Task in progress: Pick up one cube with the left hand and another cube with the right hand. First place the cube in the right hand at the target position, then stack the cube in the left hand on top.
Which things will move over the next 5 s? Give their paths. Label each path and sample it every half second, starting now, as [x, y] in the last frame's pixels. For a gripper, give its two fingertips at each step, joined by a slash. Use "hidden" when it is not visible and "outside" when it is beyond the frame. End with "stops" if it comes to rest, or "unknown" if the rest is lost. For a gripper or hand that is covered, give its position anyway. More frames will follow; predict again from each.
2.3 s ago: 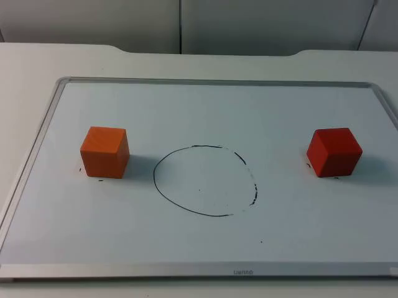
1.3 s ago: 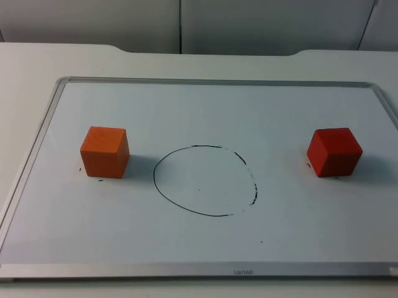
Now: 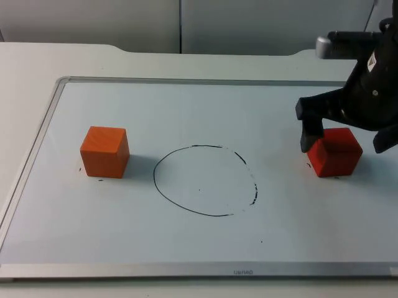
red cube: [335, 152] [335, 152] [338, 144] [341, 138] hidden hidden hidden hidden hidden hidden hidden
left gripper: outside outside outside outside outside outside outside [55, 110]/[133, 114] [74, 144]/[146, 148] [74, 151]/[145, 155] [79, 158]/[141, 162]
right gripper: [304, 151]/[377, 153] [299, 157]/[365, 160] [308, 153]/[364, 153] [316, 150]/[365, 147] outside outside outside outside outside outside outside

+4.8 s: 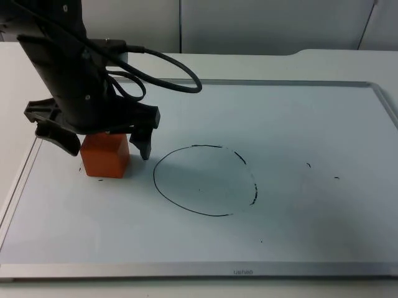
orange cube: [105, 152] [105, 152] [108, 117] [110, 83] [113, 48] [111, 47] [112, 47] [116, 50] [116, 50] [122, 49] [167, 71]
red cube: hidden hidden hidden hidden [280, 72] [242, 131] [219, 169] [216, 174] [214, 171] stops
left gripper: [75, 155]/[146, 160] [84, 162]/[134, 166] [85, 122]/[139, 138] [86, 82]/[144, 110] [87, 42]/[149, 82] [86, 41]/[148, 82] [87, 42]/[149, 83] [91, 44]/[154, 84] [91, 44]/[154, 84] [97, 43]/[159, 83] [145, 66]/[197, 102]
right gripper: outside outside outside outside [258, 96]/[302, 63] [223, 153]/[262, 123] [202, 189]/[237, 161] [201, 194]/[234, 166] [190, 196]/[242, 157] outside outside

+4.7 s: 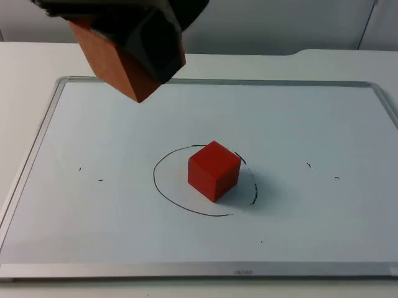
orange cube: [126, 48] [193, 86] [220, 125] [220, 127] [218, 138] [219, 144] [220, 147] stops
left gripper: [101, 42]/[163, 83] [173, 81]/[220, 115] [199, 122]/[238, 151] [198, 123]/[235, 151] [196, 134]/[233, 162] [197, 140]/[233, 168] [197, 142]/[234, 171] [198, 72]/[257, 101] outside outside outside

